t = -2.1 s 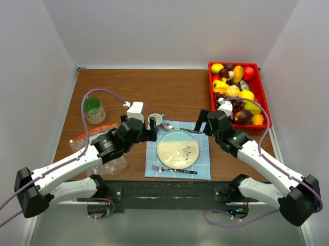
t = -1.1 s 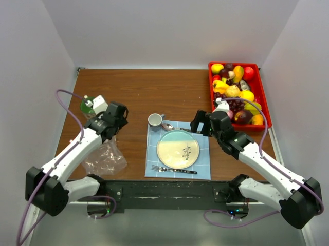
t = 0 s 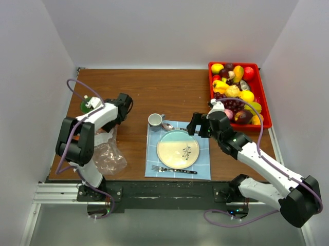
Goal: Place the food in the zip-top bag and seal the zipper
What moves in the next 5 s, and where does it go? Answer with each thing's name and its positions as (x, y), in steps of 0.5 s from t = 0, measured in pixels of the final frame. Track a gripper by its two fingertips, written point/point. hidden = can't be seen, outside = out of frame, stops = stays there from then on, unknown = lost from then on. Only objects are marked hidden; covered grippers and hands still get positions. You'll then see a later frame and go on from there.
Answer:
clear zip-top bag with orange zipper: (99, 150) (99, 150) (98, 152) (98, 153) (99, 154) (112, 147) (131, 132) (147, 111) (154, 106) (156, 104) (157, 104)
robot's left gripper: (102, 129)/(108, 120) (103, 129)/(108, 123) (105, 130)/(105, 130) (107, 133)/(110, 130) (107, 142)/(118, 134) (121, 133)/(121, 133) (139, 113)/(139, 113) (156, 94)/(156, 94) (163, 97)/(163, 97) stops
robot's right gripper: (187, 127)/(204, 127) (188, 127)/(205, 127) (188, 128)/(204, 128) (188, 128)/(204, 128) (188, 128)/(204, 127) (187, 128)/(202, 127) (175, 103)/(190, 104) (173, 76)/(189, 80) (176, 64)/(190, 71) (173, 71)/(186, 78) (175, 71)/(187, 78)

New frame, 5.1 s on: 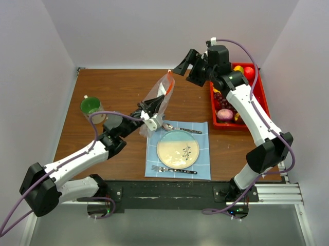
clear zip-top bag with orange zipper: (157, 104) (157, 108) (155, 111) (156, 109) (157, 106) (158, 106) (158, 105) (157, 105) (159, 99) (163, 89) (167, 87)
robot's left gripper: (164, 96)/(164, 96) (164, 95)/(164, 95) (162, 94)/(162, 94) (160, 92)/(160, 92) (164, 93)/(164, 93) (163, 94)/(163, 94) (165, 94)/(165, 94) (168, 95)/(168, 95) (168, 90)/(169, 92) (153, 59)/(164, 63) (155, 77)/(165, 79)
robot's right gripper: (174, 71)/(186, 78) (170, 77)/(180, 83) (174, 82)/(174, 82) (173, 75)/(176, 77) (172, 72)/(179, 77) (174, 76)/(181, 82) (177, 75)/(184, 82) (176, 82)/(181, 87) (178, 87)/(178, 87) (171, 73)/(171, 73) (176, 72)/(176, 72)

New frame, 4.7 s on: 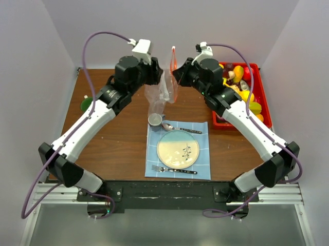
clear zip-top bag with orange zipper: (162, 86) (171, 88) (169, 89) (168, 90) (170, 90) (168, 90) (161, 91) (157, 93) (156, 93) (157, 92) (159, 91)
robot's left gripper: (153, 69)/(162, 71) (156, 77)/(165, 78) (160, 75)/(171, 76) (162, 72)/(173, 72) (162, 67)/(173, 68) (158, 72)/(160, 72) (142, 75)/(142, 75) (149, 70)/(149, 70) (160, 80)/(160, 80) (169, 79)/(169, 79) (170, 81)/(170, 81)
robot's right gripper: (174, 72)/(174, 72) (177, 76)/(177, 76) (175, 76)/(175, 76) (174, 76)/(174, 76) (175, 77)/(175, 77) (176, 78)/(176, 78) (179, 77)/(179, 77) (174, 83)/(176, 83) (175, 84)/(183, 85) (181, 86)/(189, 88) (176, 95)/(184, 97)

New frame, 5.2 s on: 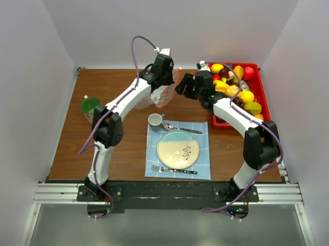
clear zip-top bag with orange zipper: (160, 91) (162, 91) (167, 91) (169, 91) (169, 91) (169, 91) (170, 91) (171, 92) (171, 92) (172, 91) (173, 86)
dark red apple: hidden (243, 117) (243, 117) (243, 117) (243, 117) (243, 117) (244, 116) (206, 86) (193, 77) (190, 77) (190, 84)
robot's left gripper: (170, 80)/(170, 80) (174, 81)/(174, 81) (180, 82)/(180, 82) (181, 82)/(181, 82) (181, 82)/(181, 82) (182, 82)/(182, 82) (182, 82)/(182, 82) (184, 83)/(184, 83) (185, 81)/(185, 81) (185, 78)/(185, 78) (188, 74)/(188, 74)
robot's right gripper: (176, 89)/(185, 92) (209, 83)/(221, 88) (230, 94)/(246, 102) (239, 108)/(254, 119) (236, 109)/(248, 122) (239, 112)/(247, 121) (241, 110)/(249, 120) (197, 80)/(207, 86) (186, 73)/(193, 78) (188, 76)/(194, 81) (187, 82)/(196, 87)

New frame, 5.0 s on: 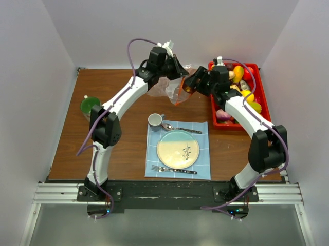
clear zip-top bag with orange zipper: (173, 86) (176, 87) (178, 88) (176, 89) (176, 89) (176, 89) (175, 89) (174, 90) (176, 90) (176, 91) (178, 92)
dark red apple: (190, 85) (182, 93) (170, 96) (167, 97) (167, 97) (166, 97) (164, 96) (161, 96) (163, 96) (163, 96) (166, 97)
purple onion: (224, 115) (224, 115) (224, 115) (224, 115) (224, 115) (226, 115) (226, 112) (224, 108) (200, 82) (196, 85) (198, 87)
robot's left gripper: (188, 74)/(188, 74) (188, 75)/(188, 75) (186, 74)/(186, 74) (186, 76)/(186, 76) (186, 76)/(186, 76) (186, 77)/(186, 77) (186, 79)/(186, 79) (186, 80)/(186, 80) (190, 79)/(190, 79) (190, 79)/(190, 79) (194, 80)/(194, 80)
robot's right gripper: (186, 82)/(196, 87) (186, 82)/(200, 88) (208, 82)/(225, 87) (219, 110)/(234, 118) (218, 111)/(230, 120) (222, 112)/(231, 119) (225, 109)/(234, 116) (221, 107)/(231, 114) (195, 80)/(204, 85) (193, 82)/(201, 88) (194, 84)/(203, 90)

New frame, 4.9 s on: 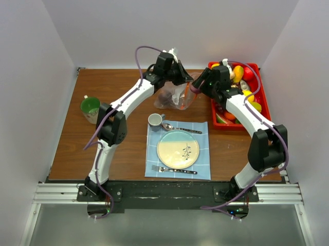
dark red apple: (166, 97) (170, 98) stops
purple onion: (197, 87) (197, 89) (182, 100) (180, 97) stops
bumpy yellow fruit: (232, 91) hidden hidden (232, 91) (232, 91) (232, 91) (232, 92) (233, 92) (236, 89) (224, 79) (193, 72)
robot's left gripper: (193, 80)/(193, 80) (196, 78)/(196, 78) (195, 77)/(195, 77) (191, 74)/(191, 74) (190, 74)/(190, 74) (189, 74)/(189, 74) (189, 73)/(189, 73) stops
robot's right gripper: (194, 84)/(203, 90) (194, 85)/(205, 91) (193, 83)/(207, 90) (214, 73)/(228, 78) (219, 87)/(236, 89) (224, 85)/(242, 86) (228, 86)/(244, 89) (225, 89)/(240, 92) (232, 85)/(243, 88) (231, 69)/(242, 72) (188, 73)/(196, 77)

